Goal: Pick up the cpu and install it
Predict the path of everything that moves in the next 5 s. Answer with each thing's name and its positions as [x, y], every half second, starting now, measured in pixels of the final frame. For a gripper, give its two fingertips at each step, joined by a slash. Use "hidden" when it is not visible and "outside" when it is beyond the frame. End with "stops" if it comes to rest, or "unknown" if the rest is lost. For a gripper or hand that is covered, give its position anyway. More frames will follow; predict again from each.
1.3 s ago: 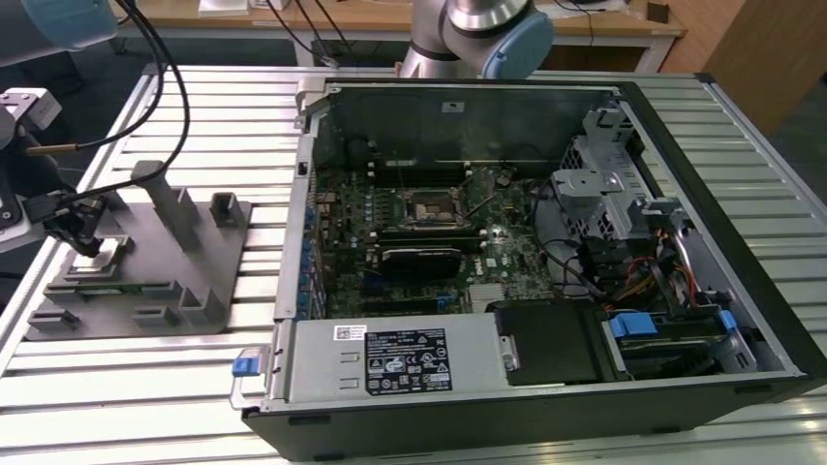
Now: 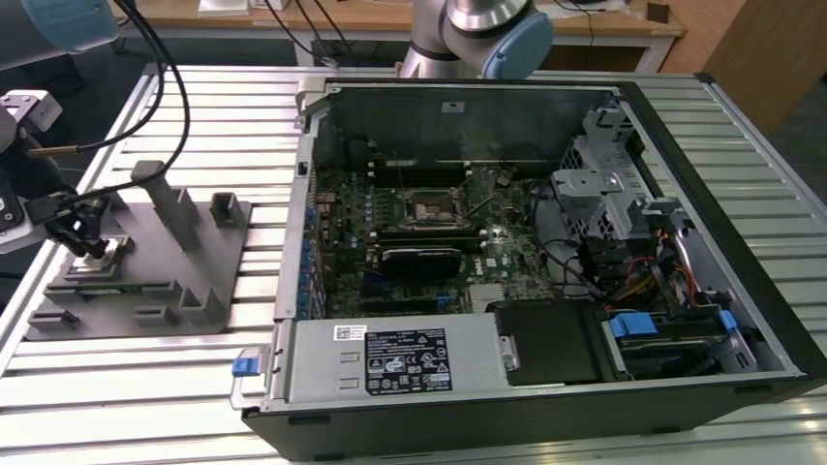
gripper: [112, 258]/[105, 258] [119, 258]/[97, 258] [126, 257]/[88, 257] [128, 257]/[86, 257] [130, 258]/[88, 259] stops

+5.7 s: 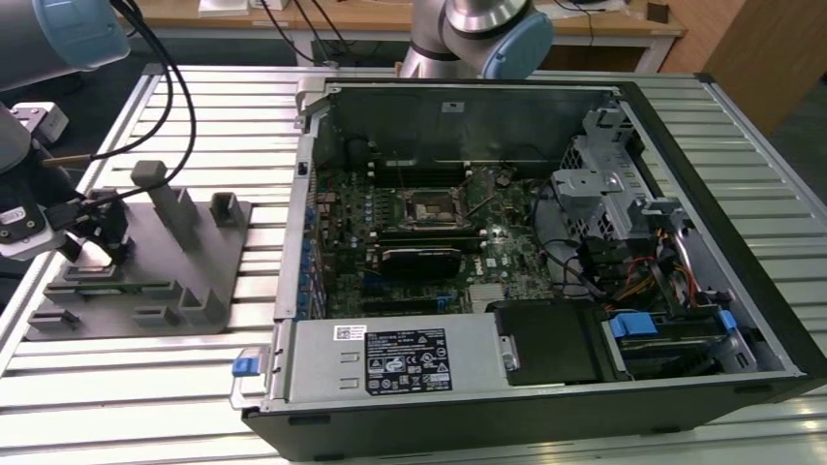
silver cpu chip: [94, 256] [92, 253] [90, 251] [88, 249] [86, 246] [81, 241] [76, 236] [71, 231] [66, 226] [61, 221] [56, 216]
gripper: [134, 262]/[95, 263] [132, 262]/[98, 264] [131, 261]/[97, 263] [128, 257]/[93, 259] [124, 252]/[88, 254] [119, 247]/[83, 248] [115, 242]/[78, 243] [111, 237]/[74, 239] [107, 233]/[69, 235] [104, 229]/[66, 231] [101, 225]/[62, 227]

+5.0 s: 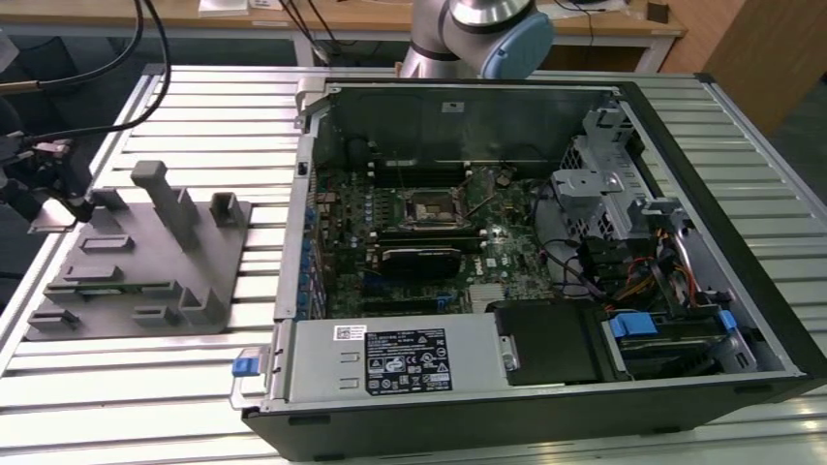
silver cpu chip: [56, 216] [53, 213] [50, 210] [45, 206] [41, 202] [37, 197] [33, 193] [28, 189] [23, 183] [18, 178] [12, 171]
gripper: [101, 225]/[62, 227] [99, 223]/[60, 225] [96, 220]/[57, 222] [94, 217]/[55, 219] [92, 214]/[52, 216] [88, 209]/[47, 211] [84, 205]/[43, 207] [80, 201]/[39, 203] [76, 196]/[34, 198] [73, 191]/[30, 193] [68, 186]/[25, 188]

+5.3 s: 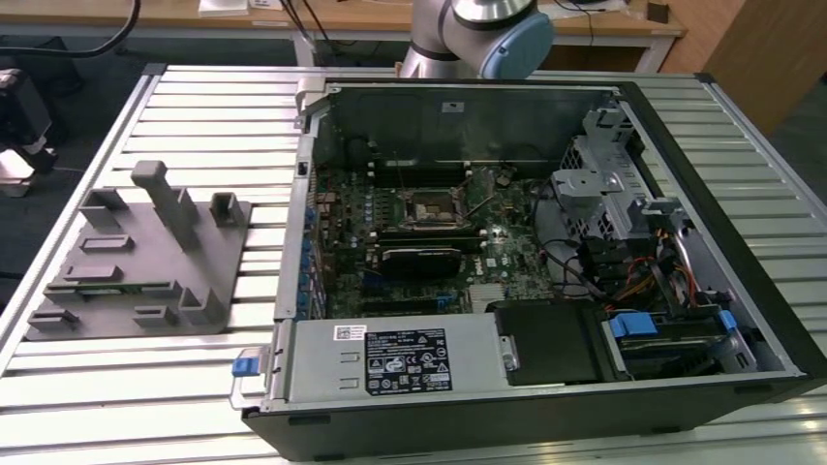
silver cpu chip: [9, 167] [4, 159] [1, 155] hidden hidden hidden hidden hidden [0, 128] stops
gripper: [65, 182]/[21, 184] [60, 175]/[16, 178] [53, 167]/[8, 169] [46, 157]/outside [39, 149]/outside [34, 142]/outside [34, 142]/outside [37, 142]/outside [42, 141]/outside [46, 141]/outside [50, 141]/[3, 144]

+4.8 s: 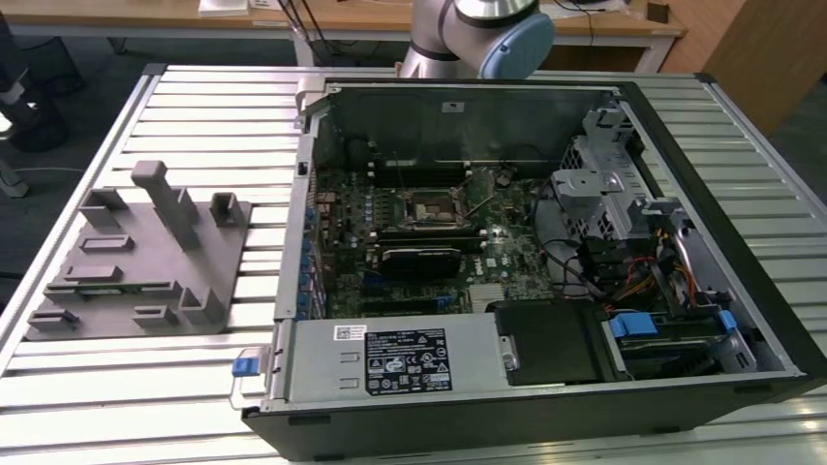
silver cpu chip: [0, 124] [2, 122] [4, 121] [6, 121] [10, 121] [16, 121] [23, 121] [30, 121] [38, 121] [46, 121] [55, 121]
gripper: [48, 141]/[1, 144] [53, 140]/[6, 144] [58, 140]/[12, 143] [63, 140]/[17, 143] [69, 140]/[22, 143] [75, 140]/[28, 143] [82, 140]/[35, 143] [89, 140]/[42, 143] [96, 139]/[50, 143] [103, 139]/[56, 143] [110, 139]/[64, 142]

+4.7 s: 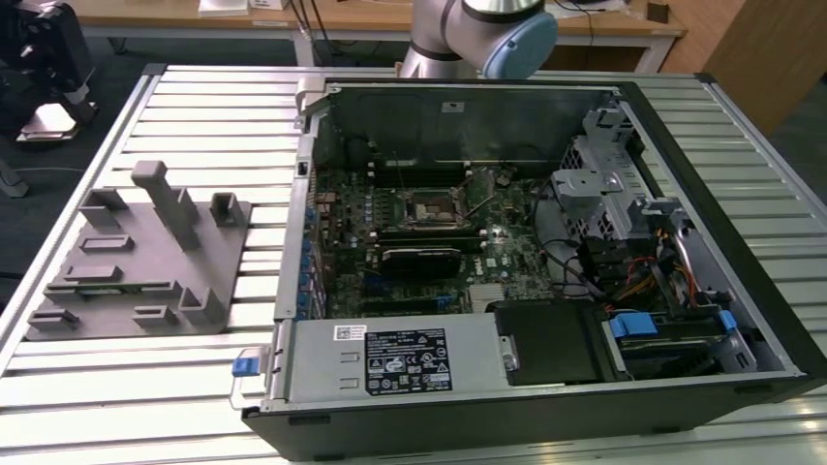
silver cpu chip: [49, 121] [59, 121] [69, 121] [78, 120] [87, 120] [96, 120] [107, 120] [118, 120] [133, 120] [148, 119] [160, 119]
gripper: [105, 139]/[59, 142] [114, 139]/[68, 142] [123, 139]/[77, 142] [131, 139]/[85, 142] [139, 139]/[93, 142] [148, 138]/[102, 142] [156, 138]/[110, 141] [166, 138]/[121, 141] [178, 138]/[132, 141] [193, 137]/[147, 140] [210, 137]/[164, 140]

